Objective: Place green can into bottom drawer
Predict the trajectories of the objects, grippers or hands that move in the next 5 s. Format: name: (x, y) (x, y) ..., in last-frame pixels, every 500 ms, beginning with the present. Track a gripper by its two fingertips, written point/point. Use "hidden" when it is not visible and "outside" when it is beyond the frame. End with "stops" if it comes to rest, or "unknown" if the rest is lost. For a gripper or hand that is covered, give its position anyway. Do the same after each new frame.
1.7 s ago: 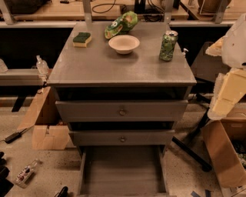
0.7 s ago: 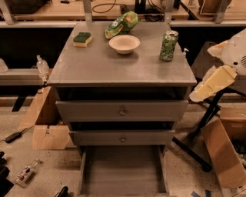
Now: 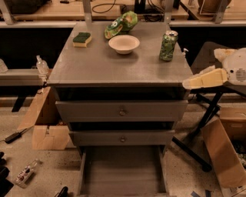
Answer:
green can: (168, 46) (168, 46) (168, 46) (168, 46) (168, 46) (168, 46) (168, 46) (168, 46) (167, 46) (165, 46) (175, 51)
robot gripper: (184, 84)/(215, 52) (182, 80)/(217, 49) (178, 77)/(212, 49) (171, 67)/(204, 40) (166, 60)/(198, 36) (161, 55)/(191, 35) (156, 50)/(185, 33) (159, 48)/(171, 39) (159, 47)/(167, 40) (157, 48)/(165, 40) (165, 54)/(173, 45)

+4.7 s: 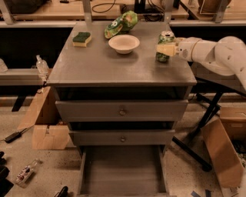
green can: (165, 47) (179, 54) (194, 61) (203, 66) (194, 79) (181, 111) (173, 129) (168, 138) (158, 149) (147, 162) (141, 168)
robot gripper: (157, 48)/(165, 40) (170, 57)/(178, 47) (182, 66)/(191, 54) (191, 72)/(200, 59) (182, 84)/(193, 71) (170, 116)/(180, 103) (164, 133)/(173, 121) (159, 144)/(168, 131) (151, 156)/(158, 143) (139, 168)/(145, 156) (133, 174)/(139, 162)

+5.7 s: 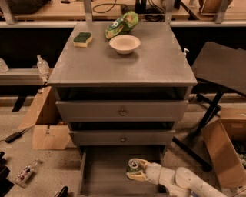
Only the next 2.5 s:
green can: (133, 168) (122, 170) (113, 174) (109, 174) stops
robot gripper: (127, 174)/(131, 162) (117, 178)/(120, 166) (110, 180)/(111, 169) (105, 181)/(106, 169) stops

